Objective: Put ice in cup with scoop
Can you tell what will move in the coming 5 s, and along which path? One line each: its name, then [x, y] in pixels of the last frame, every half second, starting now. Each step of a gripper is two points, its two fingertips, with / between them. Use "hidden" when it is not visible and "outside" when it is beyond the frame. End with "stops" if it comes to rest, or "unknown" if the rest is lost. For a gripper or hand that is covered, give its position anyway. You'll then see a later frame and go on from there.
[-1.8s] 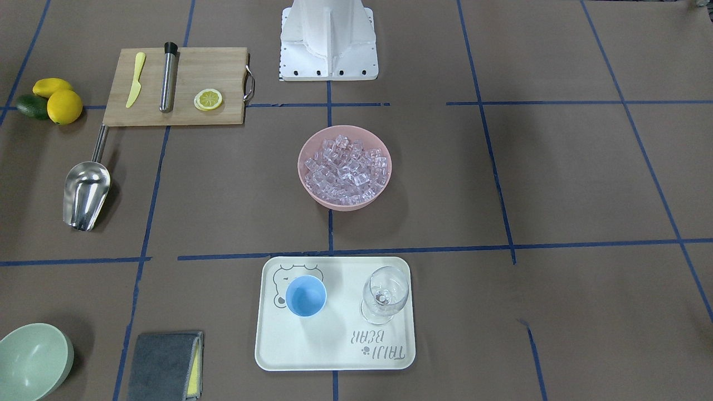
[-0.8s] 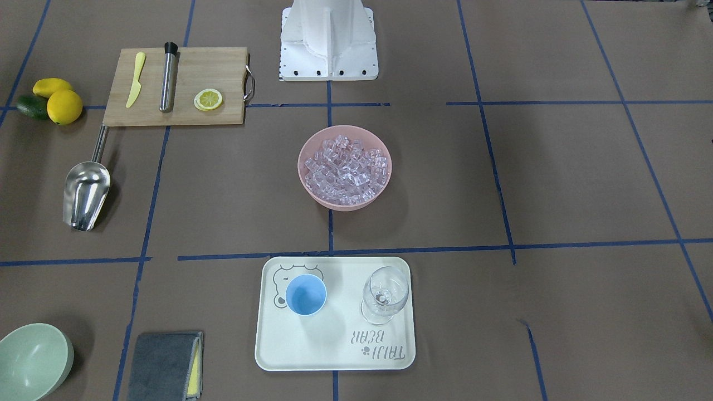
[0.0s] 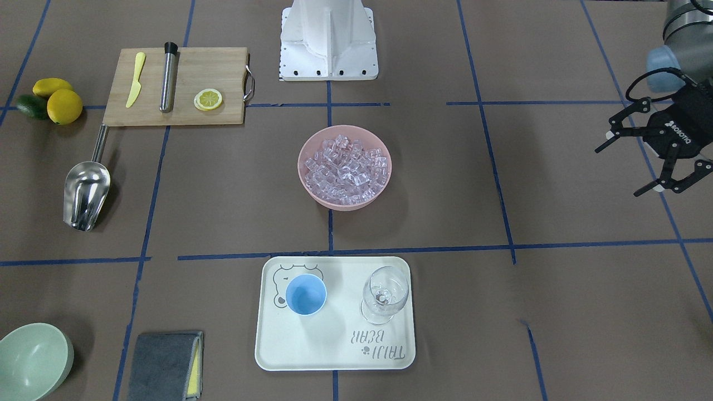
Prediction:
metal scoop: [88, 187] [88, 187] [88, 187] [88, 187] [88, 187] [86, 187] [78, 190] [83, 193] [94, 194] [105, 196] [131, 183]
robot's left gripper: [635, 193]/[599, 153] [596, 195]/[563, 156] [563, 193]/[536, 154] [546, 192]/[522, 153] [544, 192]/[521, 153] [544, 191]/[520, 153] [542, 189]/[519, 150] [521, 186]/[500, 146] [505, 181]/[487, 141] [503, 180]/[486, 141] [486, 178]/[472, 139]
robot's right gripper: outside [52, 161]/[11, 163] [105, 147]/[66, 147] [116, 143]/[78, 142] [117, 146]/[83, 144] [110, 147]/[99, 147] [104, 149]/[96, 148] [104, 154]/[94, 157] [95, 154]/[85, 159] [100, 162]/[89, 167] [107, 154]/[96, 159]

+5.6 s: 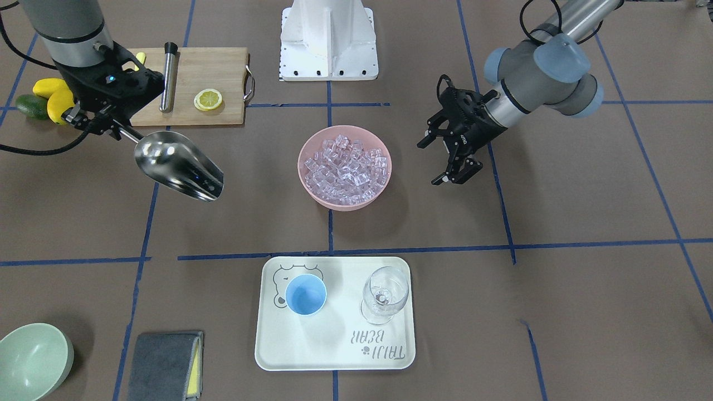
metal scoop: [172, 160] [201, 154] [229, 148] [240, 148] [251, 147] [263, 148] [274, 151] [279, 149] [283, 148] [289, 149] [296, 150]
robot's left gripper: [434, 182]/[421, 148] [403, 175]/[391, 143] [387, 171]/[379, 140] [391, 180]/[382, 149] [392, 186]/[383, 154] [388, 185]/[378, 153] stops
robot's right gripper: [127, 131]/[118, 138] [159, 120]/[152, 127] [176, 122]/[170, 130] [186, 123]/[181, 131] [199, 125]/[194, 133] [204, 124]/[200, 132] [222, 131]/[219, 139] [226, 128]/[225, 137] [230, 126]/[229, 135] [241, 128]/[240, 136] [251, 134]/[250, 143]

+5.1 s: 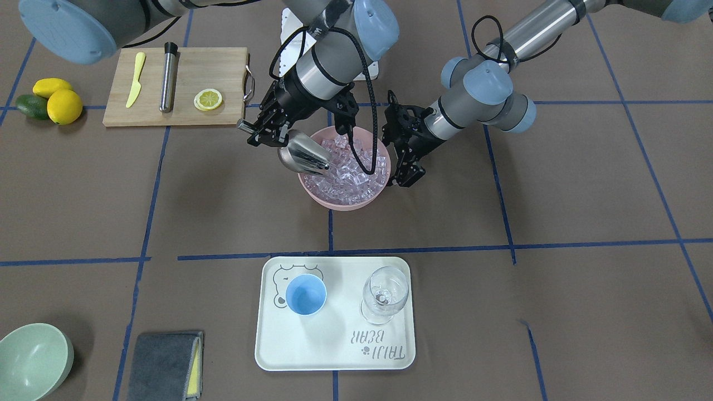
metal scoop: [296, 150] [305, 152] [313, 154] [321, 156] [327, 155] [330, 156] [331, 159] [329, 163] [326, 168] [320, 175] [300, 188]
clear ice cubes: [340, 169] [344, 167] [349, 165] [352, 163] [350, 162] [351, 160] [352, 158] [348, 162] [343, 168] [333, 176] [308, 191]
robot's left gripper: [385, 184]/[376, 152] [385, 184]/[376, 153] [385, 184]/[376, 153] [385, 184]/[376, 152] [385, 184]/[376, 152] [385, 185]/[376, 153] [386, 185]/[376, 153] [386, 185]/[377, 153] [386, 185]/[377, 153] [387, 185]/[377, 153] [404, 193]/[392, 161]
robot's right gripper: [252, 135]/[252, 144] [264, 141]/[264, 149] [267, 149]/[268, 157] [272, 153]/[272, 161] [276, 151]/[276, 159] [281, 158]/[282, 166] [278, 166]/[279, 174] [280, 171]/[280, 179] [279, 176]/[279, 184] [269, 183]/[268, 192] [250, 190]/[246, 199]

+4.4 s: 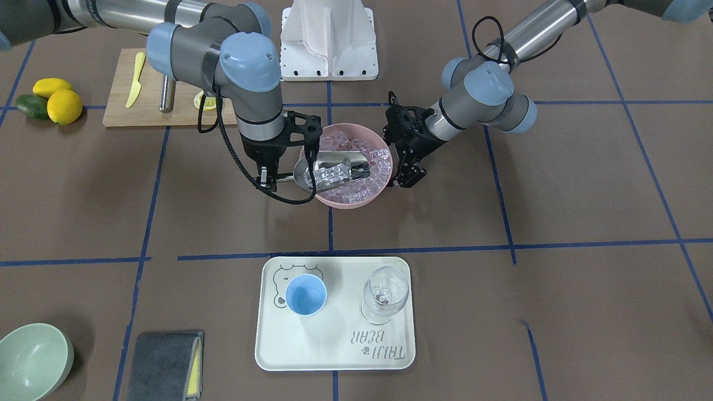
metal scoop: [324, 172] [305, 184] [285, 197] [262, 208] [244, 219] [252, 232] [257, 243] [253, 253] [247, 263] [240, 271] [232, 269]
clear ice cubes: [339, 173] [314, 188] [291, 202] [268, 214] [251, 227] [260, 240] [266, 252] [264, 261] [259, 271] [254, 280] [265, 287]
robot's left gripper: [386, 185]/[377, 153] [395, 190]/[384, 157] [450, 209]/[431, 177] [514, 229]/[484, 198] [555, 236]/[517, 207] [606, 229]/[560, 203] [647, 224]/[598, 203] [679, 222]/[627, 205] [684, 218]/[632, 201] stops
robot's right gripper: [273, 181]/[272, 189] [254, 189]/[251, 198] [235, 188]/[230, 197] [205, 189]/[197, 198] [199, 200]/[192, 208] [207, 208]/[200, 216] [202, 217]/[195, 226] [194, 228]/[188, 237] [179, 233]/[173, 243] [172, 240]/[166, 251] [167, 242]/[162, 253]

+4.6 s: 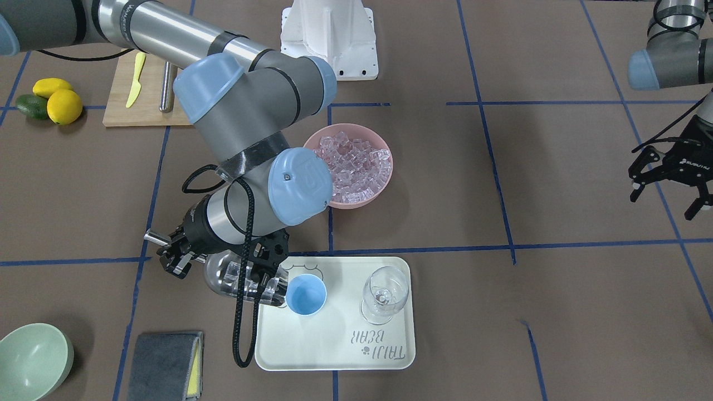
metal scoop: [237, 274] [230, 267] [222, 261] [215, 254] [146, 234] [90, 218] [58, 213] [27, 207] [14, 201] [39, 196] [64, 191]
clear ice cubes: [252, 283] [271, 288] [290, 293] [308, 298] stops
robot's left gripper: [685, 217]/[634, 201] [684, 217]/[634, 201] [685, 218]/[634, 201] [686, 218]/[636, 202] [695, 214]/[644, 199] [703, 208]/[651, 194] [709, 205]/[657, 191] [712, 203]/[659, 189] stops
robot's right gripper: [171, 242]/[165, 253] [166, 240]/[160, 251] [158, 238]/[153, 249] [142, 230]/[137, 241] [109, 221]/[100, 230] [49, 181]/[37, 188] [21, 156]/[7, 158] [20, 155]/[8, 154] [44, 154]/[34, 154] [74, 143]/[65, 144] [91, 140]/[82, 141]

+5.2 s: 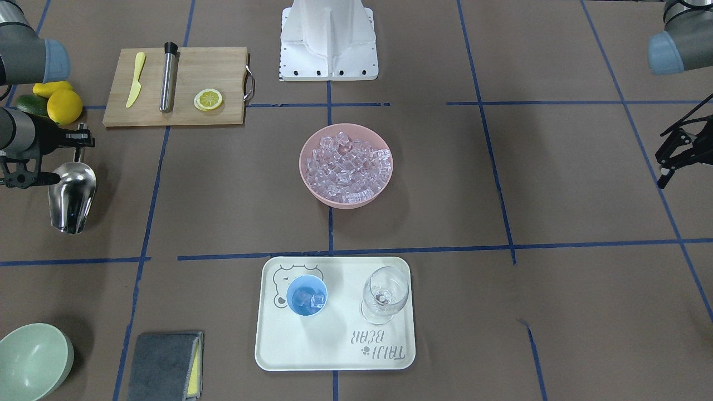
robot's left gripper: outside/[662, 187] outside/[663, 187] outside/[663, 188] outside/[677, 183] outside outside stops
robot's right gripper: [94, 142]/[85, 143] [103, 142]/[79, 145] [64, 151]/[22, 156] outside outside outside outside outside outside stops

